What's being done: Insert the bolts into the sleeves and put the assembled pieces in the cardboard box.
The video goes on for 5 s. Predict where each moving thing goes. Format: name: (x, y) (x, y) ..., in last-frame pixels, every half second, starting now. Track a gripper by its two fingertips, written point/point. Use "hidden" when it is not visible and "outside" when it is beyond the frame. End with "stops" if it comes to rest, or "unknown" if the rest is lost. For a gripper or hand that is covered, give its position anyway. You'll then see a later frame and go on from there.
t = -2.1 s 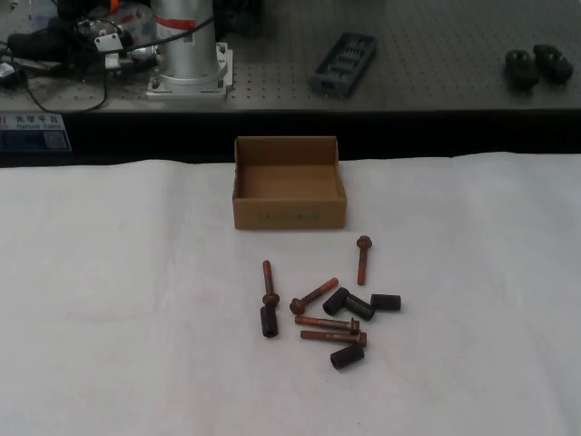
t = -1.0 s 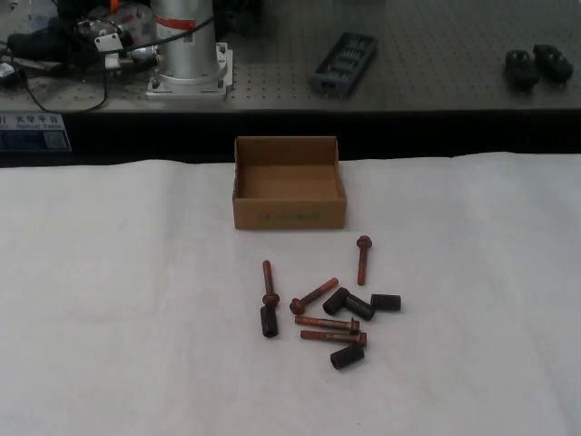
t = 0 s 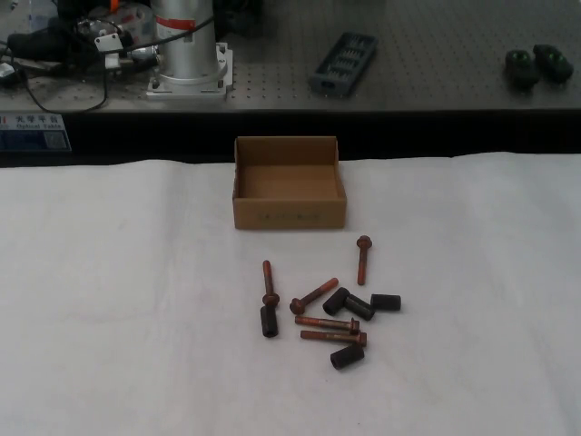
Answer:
robot's right gripper: outside outside outside outside outside outside outside outside (554, 301)/(576, 307) (422, 251)/(438, 239) (396, 292)/(401, 267)

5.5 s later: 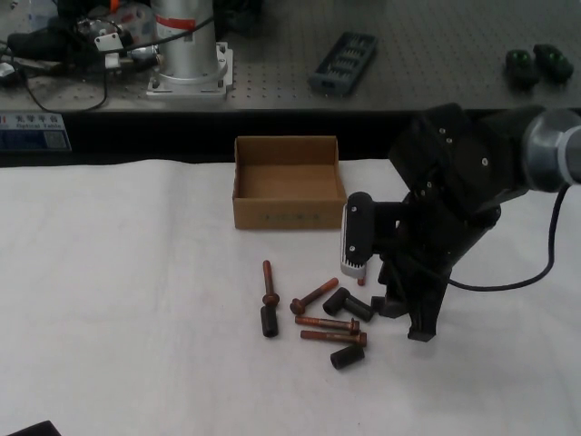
black sleeve: (386, 304) (386, 305) (389, 312) (414, 312) (430, 336) (484, 381) (518, 363) (531, 373) stops
robot's left gripper: outside outside outside outside outside/(6, 388) (80, 321)/(111, 310) (217, 271)/(240, 272) (246, 268)/(272, 261) (270, 281)/(296, 276) (270, 283)/(295, 278) (284, 286)/(290, 285)
robot's right gripper: (389, 314)/(389, 288) (388, 324)/(387, 298) (392, 330)/(391, 312) (417, 321)/(416, 312) (431, 346)/(432, 337) (489, 398)/(492, 388) (523, 379)/(528, 369) (540, 392)/(545, 381) stops

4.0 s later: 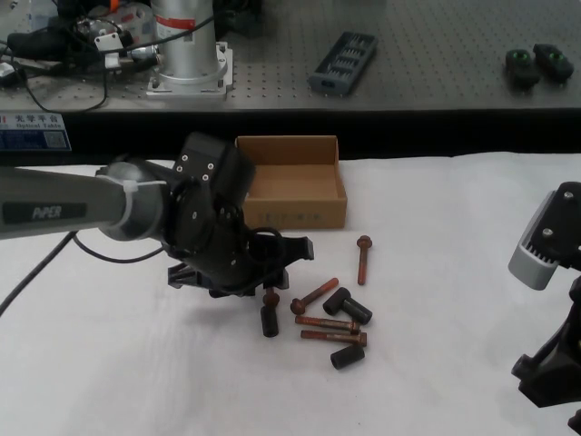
black sleeve: (531, 373) (532, 374) (532, 375) (532, 375) (528, 369) (517, 349) (510, 337) (521, 354) (545, 393) (552, 404) (552, 404)
rusty bolt: (270, 284) (270, 279) (270, 275) (266, 279) (243, 321) (222, 367) (214, 393) stops
robot's left gripper: (270, 281)/(296, 276) (270, 283)/(295, 278) (284, 286)/(290, 285) (290, 255)/(296, 256) (256, 293)/(255, 300) (243, 327)/(236, 333) (239, 364)/(217, 376) (242, 369)/(243, 391) (234, 396)/(254, 393) (218, 362)/(243, 355) (199, 378)/(222, 364)
robot's right gripper: (540, 392)/(545, 381) (540, 392)/(545, 381) (540, 393)/(545, 382) (542, 395)/(546, 384) (544, 397)/(548, 386) (523, 365)/(526, 353) (514, 350)/(518, 338) (519, 359)/(523, 347) (554, 411)/(558, 399) (565, 425)/(569, 413) (565, 426)/(569, 414)

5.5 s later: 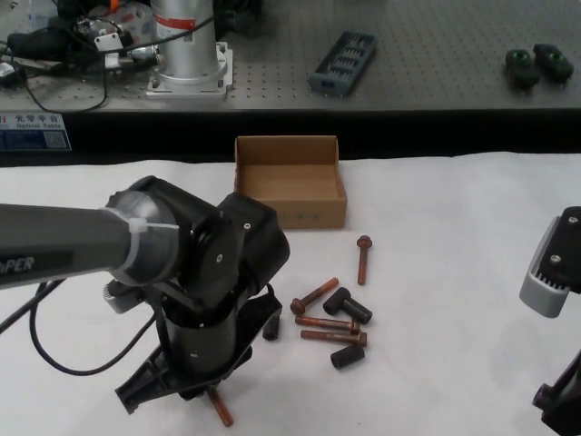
black sleeve: (552, 404) (552, 404) (540, 396) (438, 291) (344, 230) (303, 194) (300, 180) (298, 175) (300, 186) (300, 186) (296, 177)
rusty bolt: (213, 397) (213, 397) (221, 372) (233, 206) (270, 147) (283, 116) (283, 111) (283, 112) (287, 110) stops
robot's left gripper: (211, 387)/(232, 373) (215, 393)/(234, 379) (231, 349)/(239, 347) (240, 194)/(247, 191) (300, 107)/(306, 103) (288, 87)/(294, 83) (290, 88)/(296, 84) (291, 88)/(297, 84) (292, 87)/(298, 83) (293, 81)/(298, 77) (293, 81)/(299, 77)
robot's right gripper: (565, 426)/(569, 414) (565, 426)/(569, 414) (558, 420)/(562, 408) (439, 307)/(445, 300) (304, 239)/(311, 236) (296, 200)/(304, 199) (291, 183)/(299, 181) (290, 178)/(297, 176) (292, 189)/(300, 188) (292, 189)/(300, 188) (288, 179)/(296, 178)

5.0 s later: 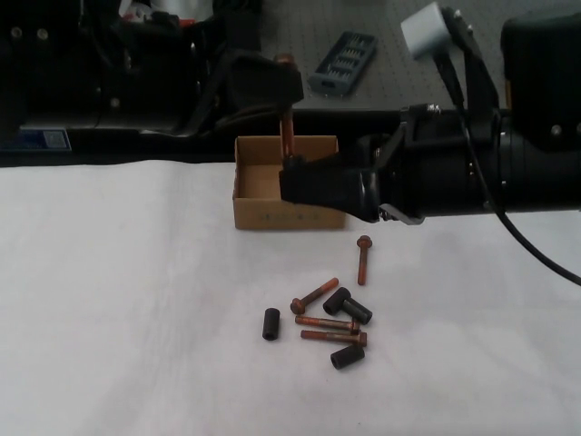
black sleeve: (296, 177) (300, 174) (305, 171) (311, 169) (312, 167) (324, 158) (321, 137) (313, 126) (299, 166) (292, 177) (267, 193)
rusty bolt: (287, 107) (295, 110) (301, 113) (306, 127) (308, 136) (325, 162) (323, 147) (314, 134) (300, 174) (294, 183) (271, 197)
robot's left gripper: (293, 81)/(299, 77) (308, 85)/(314, 82) (307, 84)/(314, 81) (307, 108)/(313, 105) (308, 112)/(315, 109) (295, 123)/(320, 114) (159, 95)/(182, 79) outside/(3, 109) outside outside outside
robot's right gripper: (288, 179)/(296, 178) (289, 176)/(297, 176) (300, 168)/(308, 168) (309, 165)/(316, 165) (307, 165)/(314, 165) (317, 155)/(324, 155) (326, 153)/(333, 153) (308, 123)/(315, 125) (293, 168)/(300, 169) (291, 177)/(307, 180) (303, 167)/(321, 169)

